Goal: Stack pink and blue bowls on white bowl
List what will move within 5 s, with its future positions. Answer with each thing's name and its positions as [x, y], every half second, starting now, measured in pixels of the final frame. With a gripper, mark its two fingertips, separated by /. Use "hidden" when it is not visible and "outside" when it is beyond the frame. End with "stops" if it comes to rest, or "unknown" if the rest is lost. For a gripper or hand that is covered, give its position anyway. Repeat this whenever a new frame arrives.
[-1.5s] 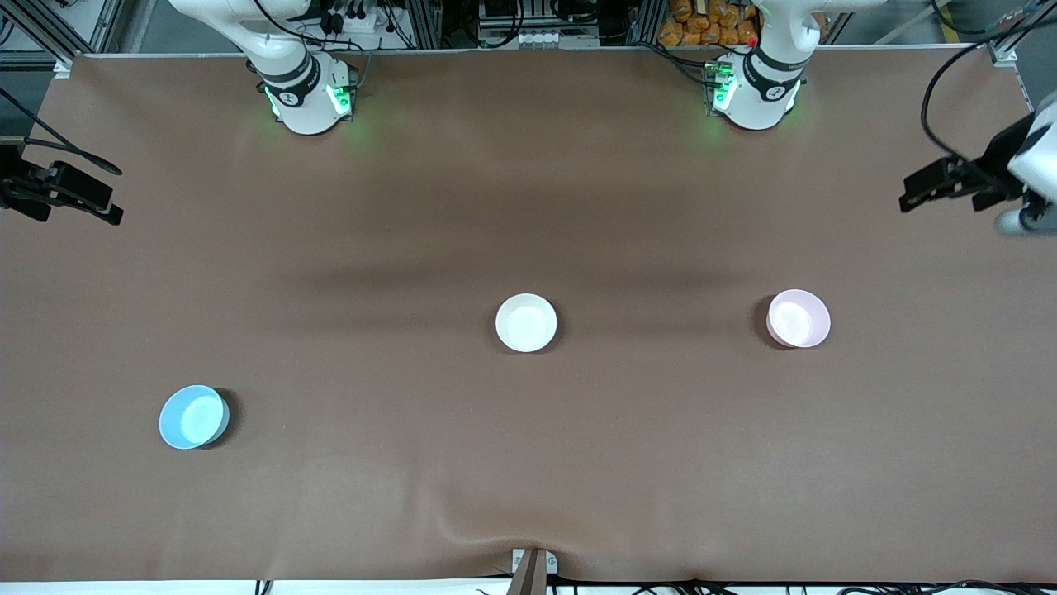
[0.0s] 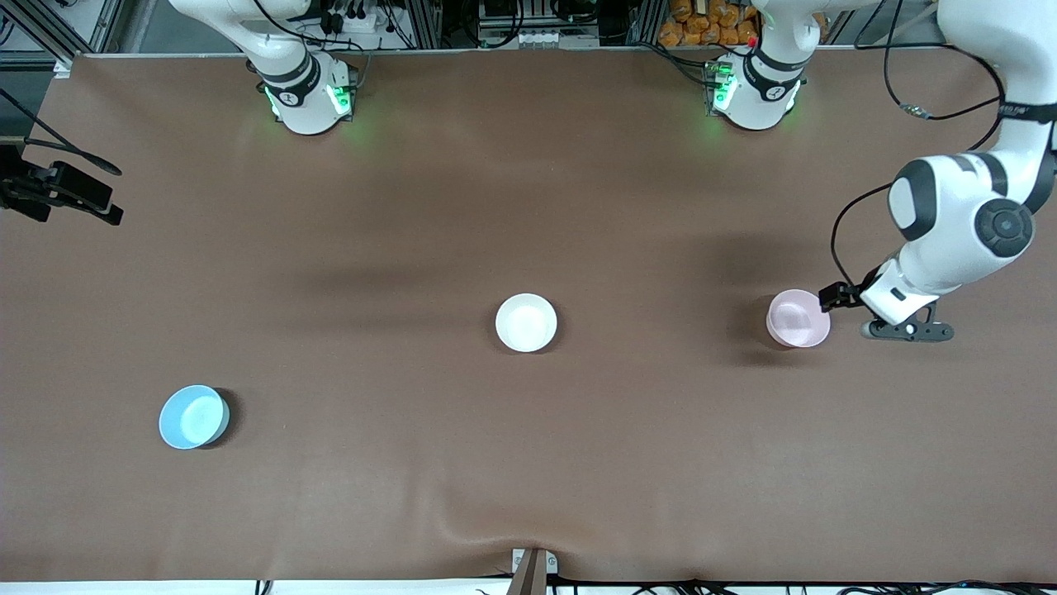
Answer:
pink bowl: [798, 319] [798, 319] [798, 319] [785, 323] [756, 332] [678, 332] [583, 326] [538, 322] [527, 321] stops
robot's left gripper: [825, 309]/[872, 312] [816, 318]/[849, 320] [818, 320]/[839, 322] [827, 323]/[828, 323] [801, 333]/[802, 333] [712, 332]/[713, 332] [607, 319]/[609, 319] [560, 317]/[561, 316] stops
robot's right gripper: [51, 215]/[117, 218] [51, 215]/[117, 218] [51, 215]/[117, 218] [51, 215]/[117, 218] [51, 215]/[117, 218] [50, 215]/[117, 218] [49, 216]/[115, 219] [35, 226]/[100, 232] [99, 307]/[155, 314] [128, 322]/[180, 329] [120, 350]/[172, 357]

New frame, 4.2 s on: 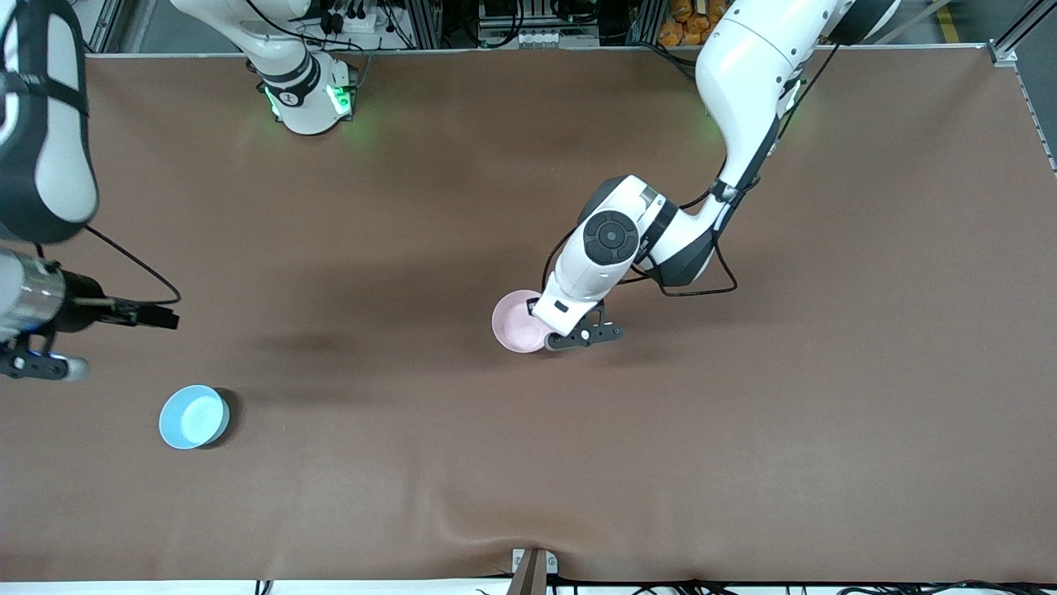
blue bowl: [193, 416] [193, 416] [193, 416] [193, 416] [193, 416] [196, 416] [209, 413] [280, 398] [377, 370] [455, 343] [501, 319]
robot's left gripper: [552, 316]/[553, 316] [552, 314]/[553, 314] [552, 316]/[553, 316] [550, 320]/[553, 319] [539, 317]/[570, 311] [587, 308]/[638, 298] [656, 313]/[712, 305] [743, 321]/[802, 317] [813, 274]/[879, 273] [892, 214]/[967, 215] [901, 216]/[975, 217]
robot's right gripper: [121, 316]/[174, 322] [107, 332]/[161, 340] [135, 362]/[184, 369] [144, 393]/[190, 396] [151, 398]/[195, 401] [169, 402]/[182, 403] [184, 411]/[186, 411] [254, 399]/[255, 399] [345, 368]/[346, 368] [445, 328]/[447, 329] [482, 310]/[483, 311]

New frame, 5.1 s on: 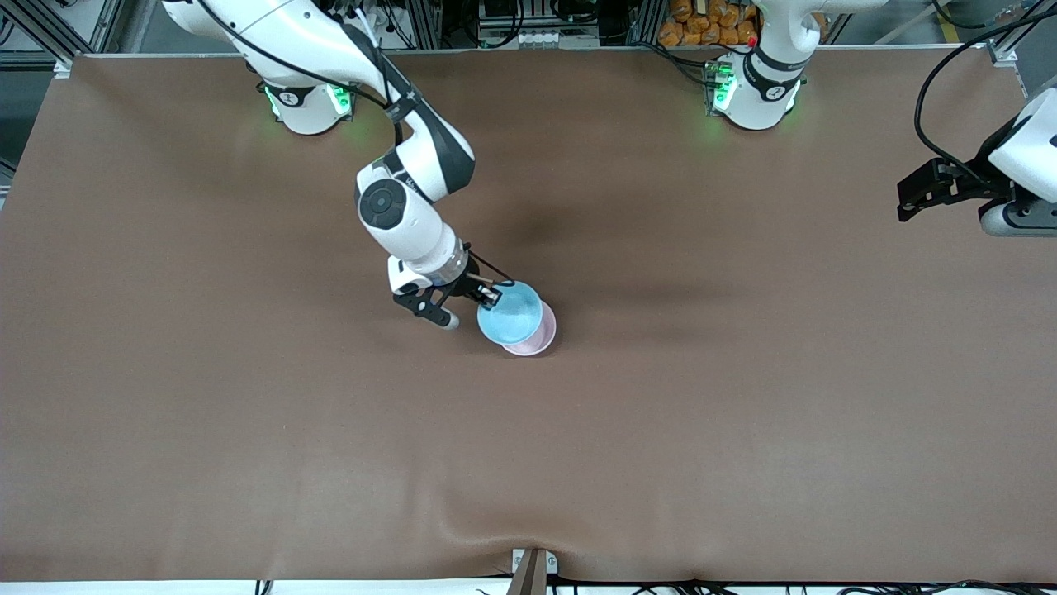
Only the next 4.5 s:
robot's right gripper: [488, 304]/[489, 305] [496, 306]/[497, 307] [491, 311]/[493, 312] [488, 313]/[502, 318] [471, 316]/[507, 333] [344, 328]/[385, 345] [232, 317]/[278, 327] [144, 266]/[196, 265] [88, 211]/[149, 213] [99, 204]/[162, 203]

